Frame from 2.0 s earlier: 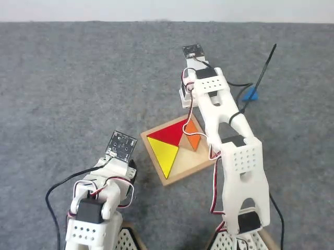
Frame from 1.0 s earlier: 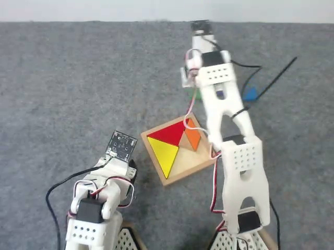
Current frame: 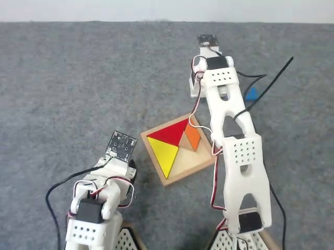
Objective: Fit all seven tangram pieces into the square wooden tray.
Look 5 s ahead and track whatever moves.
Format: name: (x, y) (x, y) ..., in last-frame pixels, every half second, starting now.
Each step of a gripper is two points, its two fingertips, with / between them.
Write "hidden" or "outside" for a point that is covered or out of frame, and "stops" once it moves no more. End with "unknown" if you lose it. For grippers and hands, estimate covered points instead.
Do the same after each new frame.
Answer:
green square piece: hidden (210, 110) (217, 107) (219, 98) hidden (188, 161) hidden hidden (186, 160) stops
right gripper: (199, 96)/(219, 95) (200, 113)/(219, 109) (209, 107)/(226, 105) (211, 99)/(228, 96) (192, 128)/(208, 120) (183, 159)/(198, 149) (178, 168)/(192, 157) (180, 165)/(193, 155) (182, 160)/(196, 151) (184, 161)/(197, 152) (188, 158)/(200, 149)

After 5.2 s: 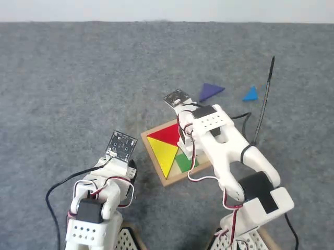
right gripper: (189, 156)/(201, 148) (190, 155)/(201, 148) (191, 154)/(202, 147) (189, 161)/(201, 153) (183, 168)/(196, 159) (181, 168)/(195, 159) (181, 165)/(197, 158) (182, 162)/(199, 158) (189, 163)/(206, 159) (202, 166)/(217, 161) (210, 168)/(223, 162)

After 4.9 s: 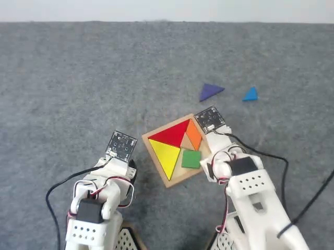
right gripper: (212, 169)/(225, 162) (204, 165)/(217, 158) (196, 161)/(208, 154) (220, 130)/(234, 125) (236, 109)/(252, 108) (243, 98)/(260, 101) (245, 94)/(261, 98) (245, 97)/(260, 100) (241, 93)/(256, 95) (236, 89)/(252, 90) (235, 98)/(249, 99)

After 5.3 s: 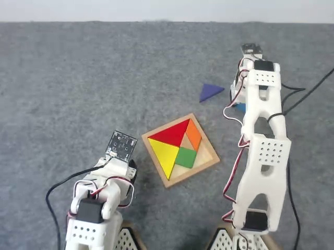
small blue triangle piece: (242, 106) (226, 106) hidden hidden hidden hidden hidden hidden hidden hidden (178, 171)
right gripper: (234, 104)/(248, 105) (219, 108)/(232, 103) (197, 141)/(207, 132) (185, 165)/(194, 155) (180, 171)/(188, 160) (176, 176)/(183, 165) (175, 177)/(182, 165) (176, 177)/(184, 165) (176, 178)/(185, 164) (189, 166)/(199, 153) (204, 132)/(217, 122)

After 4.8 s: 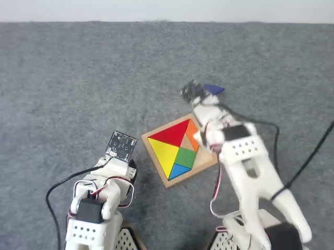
purple triangle piece: (210, 92) hidden hidden (210, 92) (213, 105) (218, 129) (219, 134) (219, 134) (219, 134) (226, 140) (227, 146)
right gripper: (208, 147)/(220, 137) (198, 109)/(211, 99) (202, 100)/(217, 96) (206, 91)/(223, 92) (207, 100)/(223, 98) (211, 118)/(225, 115) (217, 130)/(231, 126) (216, 132)/(231, 130) (210, 125)/(226, 128) (219, 131)/(233, 135) (221, 139)/(233, 142)

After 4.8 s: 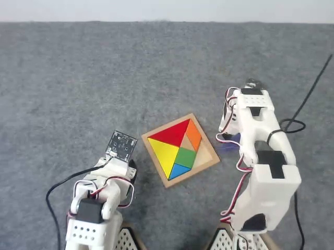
purple triangle piece: (232, 144) (219, 149) (206, 154) (196, 157) (198, 157) (201, 157) (202, 156) (202, 155) (188, 157) (193, 158) (198, 160)
right gripper: (226, 136)/(239, 140) (213, 143)/(225, 144) (199, 149)/(212, 147) (189, 155)/(202, 150) (190, 154)/(204, 150) (193, 153)/(207, 149) (197, 152)/(211, 148) (197, 149)/(210, 147) (183, 152)/(197, 150) (187, 152)/(200, 151) (193, 152)/(208, 151)

